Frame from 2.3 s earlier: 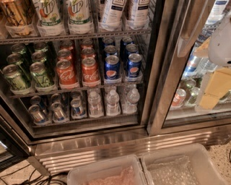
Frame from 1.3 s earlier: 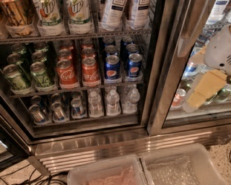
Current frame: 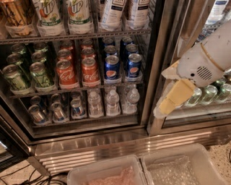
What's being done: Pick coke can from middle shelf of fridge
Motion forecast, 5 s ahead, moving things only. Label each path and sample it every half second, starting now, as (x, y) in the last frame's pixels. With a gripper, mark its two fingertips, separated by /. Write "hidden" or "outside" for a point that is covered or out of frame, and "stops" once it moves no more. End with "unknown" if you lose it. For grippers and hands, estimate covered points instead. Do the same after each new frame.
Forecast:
robot gripper with yellow fingers: (158, 115)/(163, 73) (136, 139)/(147, 91) (123, 153)/(138, 106) (118, 151)/(138, 107) (112, 146)/(136, 105) (105, 137)/(134, 102) (102, 135)/(132, 102) (90, 127)/(122, 100) (81, 119)/(113, 97) (78, 116)/(111, 95) (75, 116)/(108, 95)

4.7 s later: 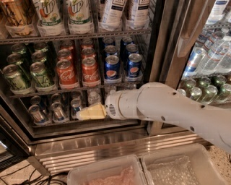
robot gripper with yellow fingers: (78, 116)/(110, 95) (74, 114)/(107, 95) (73, 110)/(105, 94) (73, 107)/(105, 91) (73, 104)/(104, 89) (73, 101)/(104, 87) (71, 96)/(102, 84) (68, 95)/(99, 82) (68, 93)/(99, 81) (71, 91)/(101, 79) (73, 89)/(104, 77)

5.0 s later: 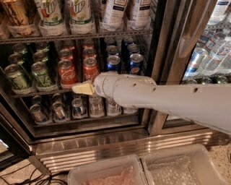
robot gripper with yellow fingers: (73, 89)/(104, 77) (74, 84)/(103, 72) (76, 76)/(103, 63) (74, 74)/(101, 62) (74, 72)/(101, 61) (76, 70)/(99, 62) (78, 69)/(97, 63) (77, 69)/(96, 64) (76, 70)/(95, 65) stops

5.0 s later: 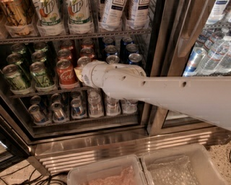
red Coca-Cola can: (87, 70) (89, 69) (91, 68) (92, 67) (91, 66) (91, 67) (91, 67) (90, 66) (90, 64) (89, 65) (86, 73)
robot gripper with yellow fingers: (75, 69)/(94, 64) (78, 68)/(97, 63) (80, 66)/(99, 62) (81, 65)/(100, 61) (80, 63)/(99, 60) (79, 63)/(98, 59) (80, 64)/(99, 60) (79, 62)/(97, 58) (79, 61)/(97, 56) (77, 62)/(96, 57) (74, 69)/(93, 64)

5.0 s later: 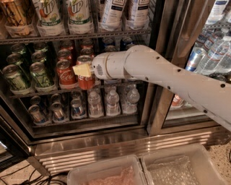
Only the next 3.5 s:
red Coca-Cola can: (86, 73) (86, 77) (85, 84) (83, 93) (82, 101) (79, 114) (79, 126) (81, 134)
robot gripper with yellow fingers: (74, 69)/(93, 64) (74, 73)/(94, 68) (73, 79)/(93, 75) (72, 87)/(92, 83) (71, 94)/(91, 90) (68, 107)/(88, 103) (68, 117)/(88, 113) (69, 125)/(89, 120)

